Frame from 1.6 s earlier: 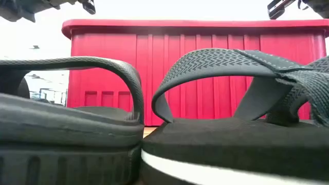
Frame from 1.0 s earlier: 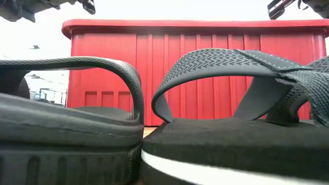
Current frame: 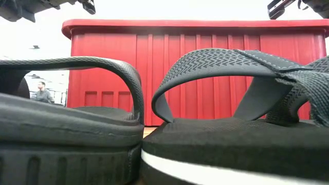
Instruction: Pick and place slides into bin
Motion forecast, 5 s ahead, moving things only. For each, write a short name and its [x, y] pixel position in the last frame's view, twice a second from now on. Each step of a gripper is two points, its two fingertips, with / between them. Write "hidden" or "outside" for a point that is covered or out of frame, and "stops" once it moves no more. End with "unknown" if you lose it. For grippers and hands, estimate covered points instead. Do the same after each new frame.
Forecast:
left gripper: [91, 14]/[95, 12] [91, 14]/[95, 12] [91, 14]/[95, 12] [91, 14]/[95, 12] [91, 13]/[95, 12] [91, 15]/[95, 13] [91, 17]/[95, 15] [90, 19]/[95, 18] [87, 25]/[94, 24] [87, 29]/[95, 28] [88, 31]/[95, 30]

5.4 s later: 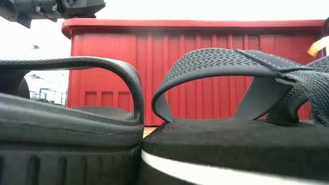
right gripper: outside outside outside outside outside outside outside [240, 15]/[251, 16] [231, 44]/[243, 44] [228, 57]/[241, 57] [227, 68]/[240, 68]

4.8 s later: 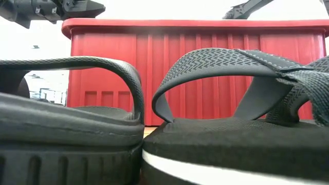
right gripper: [226, 64]/[239, 64] [229, 75]/[242, 75] [236, 81]/[249, 81] [242, 85]/[257, 85] [236, 85]/[267, 85] [239, 80]/[270, 80] [242, 62]/[272, 62] [244, 37]/[275, 37] [250, 4]/[278, 0] outside outside

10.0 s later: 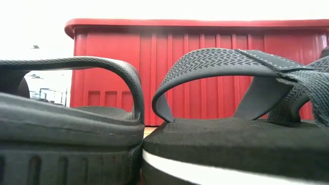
dark slide sandal: [327, 54] [293, 34] [259, 13] [238, 1] hidden hidden hidden hidden hidden hidden hidden
right gripper: outside outside outside outside outside outside [222, 63]/[235, 63] [224, 71]/[237, 71] [226, 80]/[239, 80] [229, 82]/[242, 82] [233, 85]/[246, 85]

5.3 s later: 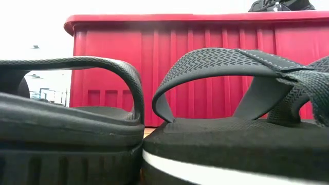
right gripper: [236, 86]/[249, 86] [231, 85]/[254, 85] [226, 77]/[253, 77] [221, 69]/[252, 69] [222, 59]/[252, 59] [225, 53]/[256, 53] [238, 62]/[269, 62] [244, 69]/[274, 69] [241, 66]/[272, 66] [240, 64]/[270, 64] [238, 62]/[269, 62]

